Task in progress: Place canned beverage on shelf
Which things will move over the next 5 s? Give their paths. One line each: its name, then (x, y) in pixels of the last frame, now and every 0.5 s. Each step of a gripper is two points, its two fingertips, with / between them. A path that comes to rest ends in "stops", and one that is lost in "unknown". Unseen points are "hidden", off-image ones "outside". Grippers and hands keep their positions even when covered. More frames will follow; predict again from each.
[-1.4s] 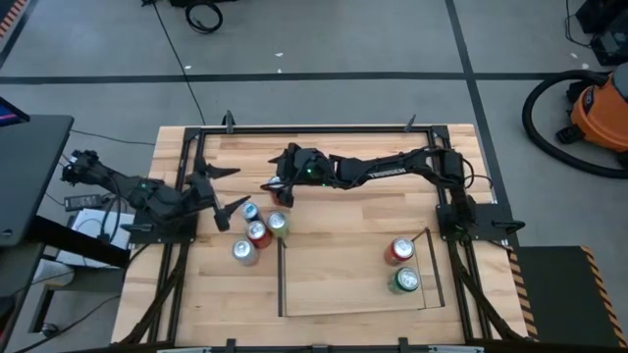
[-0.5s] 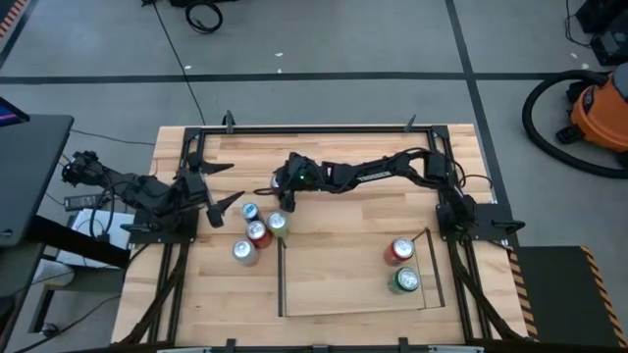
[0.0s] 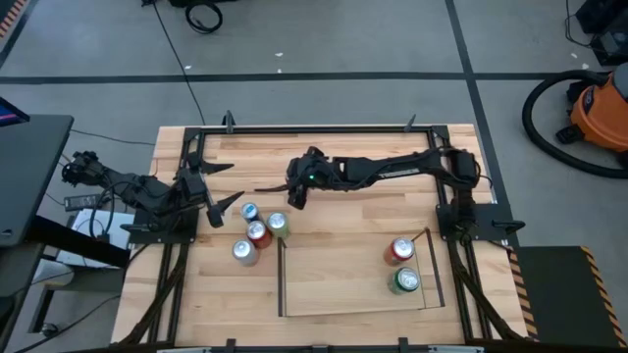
red soda can: hidden hidden (338, 250) (349, 251) hidden hidden hidden hidden (363, 254) (365, 257) (368, 256)
robot's left gripper: (235, 165)/(245, 191) (234, 161)/(245, 189) (241, 167)/(249, 195) (260, 186)/(264, 214) stops
robot's right gripper: (284, 185)/(292, 166) (296, 212)/(304, 192) (312, 245)/(323, 225) (339, 252)/(353, 234) (345, 247)/(360, 231) (347, 254)/(363, 236) (341, 250)/(357, 232) (331, 249)/(345, 229) (343, 240)/(358, 220) (355, 232)/(370, 214) (342, 251)/(354, 230)

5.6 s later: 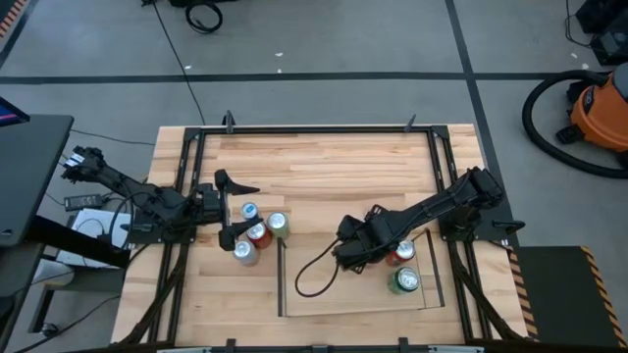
slim blue and silver can: (252, 216) (252, 216) (252, 216) (252, 216) (252, 216) (252, 216) (252, 216) (252, 216) (252, 216) (261, 206) (287, 207)
robot's left gripper: (260, 190)/(264, 219) (261, 192)/(263, 221) (256, 198)/(254, 228) (254, 194)/(254, 224) (254, 189)/(256, 218) (257, 183)/(266, 208) (255, 188)/(265, 208) (251, 197)/(261, 217) (248, 205)/(255, 220) (256, 198)/(262, 212) (281, 188)/(285, 204)
robot's right gripper: (354, 248)/(366, 227) (345, 241)/(358, 220) (302, 230)/(309, 207) (280, 218)/(284, 195) (280, 219)/(285, 196) (306, 214)/(313, 190) (322, 202)/(330, 178) (326, 205)/(334, 180) stops

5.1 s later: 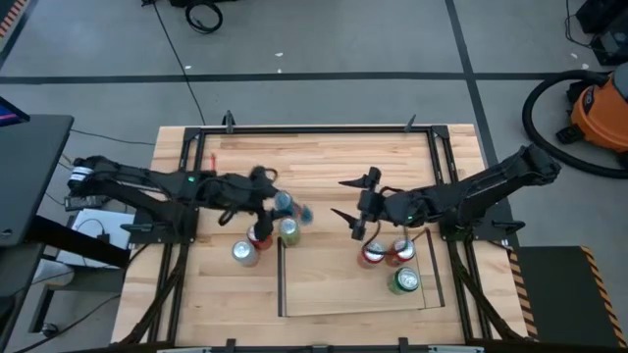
slim blue and silver can: (292, 208) (317, 236) (341, 265) (363, 288) (372, 291) (369, 292) (367, 286) (369, 283) (376, 284) stops
robot's left gripper: (289, 196)/(292, 212) (322, 224)/(323, 241) (345, 266)/(343, 285) (365, 275)/(363, 294) (377, 276)/(375, 296) (374, 280)/(371, 299) (369, 272)/(367, 291) (369, 269)/(366, 291) (367, 268)/(363, 292) (324, 245)/(322, 269) (298, 216)/(300, 238)
robot's right gripper: (331, 208)/(339, 183) (353, 219)/(357, 191) (364, 224)/(368, 196) stops

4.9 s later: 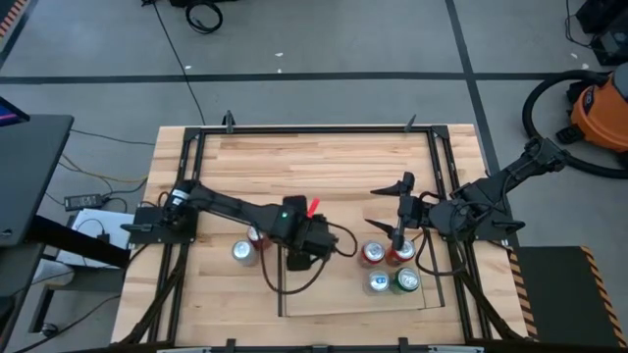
robot's left gripper: (302, 220)/(303, 243) (280, 216)/(285, 238) (249, 238)/(254, 258) (250, 225)/(258, 244) (255, 211)/(266, 234) (253, 213)/(263, 239) (253, 214)/(263, 239) (254, 221)/(265, 243) (256, 223)/(267, 245) (259, 225)/(268, 247) (259, 225)/(266, 242)

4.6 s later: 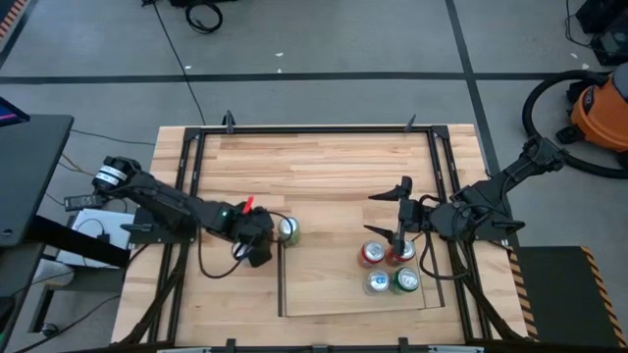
red soda can: hidden hidden hidden (306, 213) (323, 254) (330, 273) (333, 267) (337, 254) stops
robot's left gripper: (259, 226)/(268, 247) (260, 222)/(267, 239) (271, 183)/(278, 205) (311, 197)/(309, 223) (325, 245)/(318, 269) (340, 271)/(330, 294) (342, 259)/(331, 281) (344, 240)/(336, 261) (345, 243)/(335, 264) (346, 242)/(336, 266) (341, 239)/(330, 264)

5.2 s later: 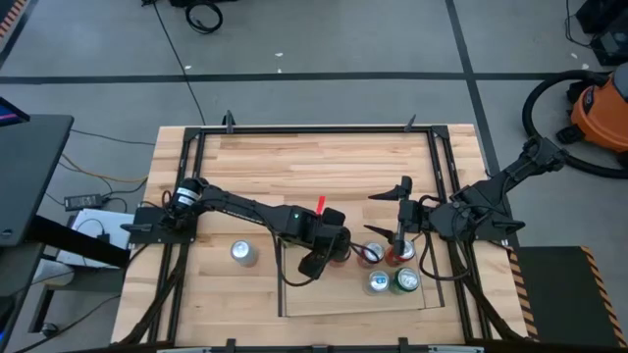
robot's left gripper: (339, 235)/(328, 260) (338, 234)/(327, 259) (338, 224)/(329, 249) (336, 232)/(326, 257) (340, 238)/(330, 263) (338, 239)/(328, 264) (313, 215)/(311, 242) (284, 204)/(288, 233) (243, 229)/(250, 256) (241, 229)/(252, 253) (240, 234)/(253, 257)

